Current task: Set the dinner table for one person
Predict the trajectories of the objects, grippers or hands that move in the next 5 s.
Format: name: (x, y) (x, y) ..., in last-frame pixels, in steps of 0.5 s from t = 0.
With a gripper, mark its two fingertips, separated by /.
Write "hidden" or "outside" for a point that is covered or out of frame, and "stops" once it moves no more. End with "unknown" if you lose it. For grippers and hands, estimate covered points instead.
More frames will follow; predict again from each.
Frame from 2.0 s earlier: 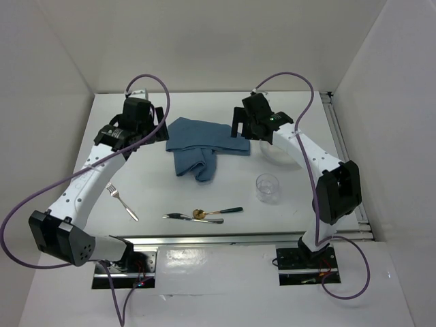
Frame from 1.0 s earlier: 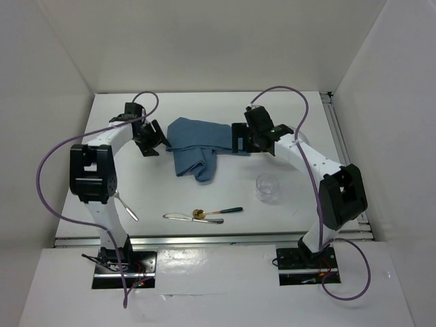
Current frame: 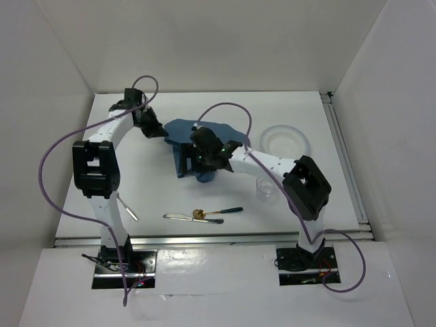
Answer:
blue cloth placemat: (203, 145) (189, 149) (187, 149) (187, 150) (183, 145) (185, 144) (192, 124) (197, 101) (195, 139) (195, 142) (197, 144)
robot's left gripper: (167, 135)/(167, 135) (159, 127)/(159, 127) (158, 131)/(158, 131) (156, 130)/(156, 130) (134, 119)/(134, 119) (113, 107)/(113, 107) (125, 80)/(125, 80) (131, 96)/(131, 96) (123, 145)/(127, 135) (157, 143)/(157, 143) (164, 161)/(164, 161)
robot's right gripper: (180, 171)/(199, 170) (184, 187)/(204, 189) (181, 187)/(199, 190) (195, 180)/(195, 180) (221, 134)/(221, 134) (236, 129)/(236, 129) (249, 86)/(249, 86) (252, 99)/(252, 99) (246, 145)/(262, 150) (224, 136)/(224, 136) (230, 156)/(230, 156)

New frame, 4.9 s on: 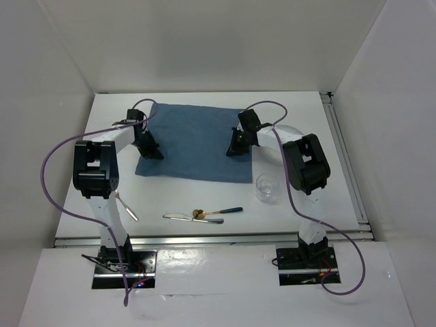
blue cloth placemat: (196, 143) (202, 151) (205, 155) stops
white plate: (285, 145) (285, 145) (285, 145) (285, 145) (285, 145) (285, 141) (280, 133) (216, 136) (205, 149) stops
robot's left gripper: (162, 158)/(162, 158) (168, 171)/(168, 171) (166, 166)/(166, 166) (160, 142)/(168, 139) (165, 147)/(173, 145) (170, 148)/(177, 146) (170, 146)/(176, 144) (156, 138)/(162, 135) (154, 143)/(161, 140) (152, 150)/(159, 146) (152, 154)/(159, 150)
robot's right gripper: (228, 155)/(228, 155) (238, 162)/(238, 162) (238, 153)/(251, 155) (305, 143)/(320, 159) (293, 153)/(304, 169) (295, 147)/(295, 148) (296, 138)/(297, 139) (226, 142)/(228, 143) (220, 150)/(222, 151) (215, 140)/(232, 148) (257, 133)/(278, 141)

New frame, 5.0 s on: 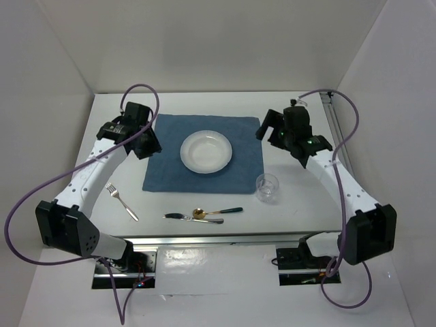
clear drinking glass: (267, 187) (267, 180) (266, 167) (255, 129) (243, 120) stops
silver fork: (122, 202) (122, 202) (122, 202) (122, 202) (122, 202) (122, 202) (122, 202) (122, 202) (122, 189) (155, 149) (171, 156)
robot's left gripper: (152, 154)/(159, 150) (154, 157)/(161, 153) (154, 158)/(161, 154) (154, 159)/(159, 156) (154, 161)/(159, 159) (144, 168)/(156, 163) (121, 201)/(136, 189) (123, 211)/(131, 202) (125, 200)/(125, 200) (158, 151)/(158, 151) (169, 159)/(169, 159)
robot's right gripper: (257, 133)/(278, 141) (272, 174)/(290, 185) (277, 181)/(277, 181) (261, 125)/(262, 125) (253, 122)/(254, 122) (244, 119)/(263, 122) (240, 110)/(261, 114) (232, 138)/(252, 139) (230, 150)/(250, 150) (230, 176)/(251, 171) (228, 196)/(243, 183)

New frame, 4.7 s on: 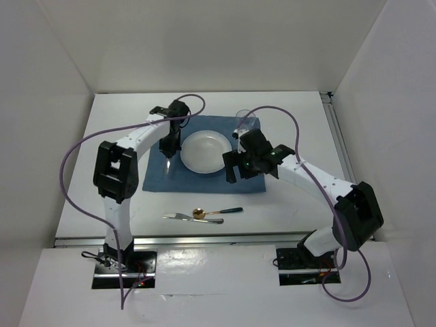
gold spoon with dark handle: (217, 212) (217, 212) (217, 212) (218, 210) (220, 203) (223, 193) (231, 164) (245, 153) (245, 156) (242, 158) (240, 159)
robot's left gripper: (168, 156)/(168, 156) (166, 158)/(173, 159) (162, 147)/(178, 147) (160, 138)/(177, 137) (155, 138)/(172, 137) (149, 140)/(166, 137) (142, 136)/(159, 130) (139, 139)/(156, 134) (140, 143)/(156, 138) stops
robot's right gripper: (228, 179)/(248, 172) (227, 202)/(241, 187) (227, 210)/(235, 196) (227, 214)/(233, 203) (227, 207)/(227, 207) (227, 203)/(228, 200) (235, 171)/(238, 169) (246, 160)/(249, 160) (246, 165)/(249, 165) (241, 164)/(244, 164) (238, 158)/(247, 159)

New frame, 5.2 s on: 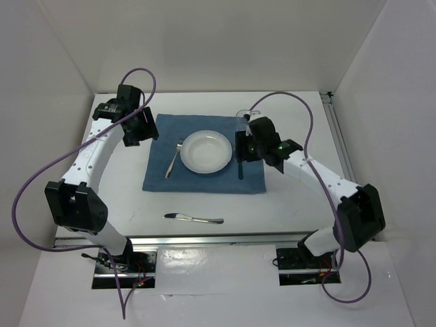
silver table knife: (193, 219) (193, 219) (193, 219) (193, 216) (193, 215) (201, 209) (222, 177) (248, 159) (253, 160) stops
robot's left gripper: (139, 143)/(155, 138) (137, 143)/(153, 137) (133, 142)/(150, 136) (132, 143)/(149, 137) (131, 144)/(148, 138) (128, 143)/(145, 136) (126, 142)/(142, 135) (121, 142)/(137, 134) stops
robot's right gripper: (234, 156)/(247, 154) (206, 218)/(215, 201) (201, 229)/(208, 213) (194, 220)/(197, 213) (194, 218)/(195, 215) (204, 212)/(205, 209) (220, 178)/(223, 176) (251, 154)/(254, 154) (252, 160)/(255, 160) (245, 148)/(267, 150) unknown

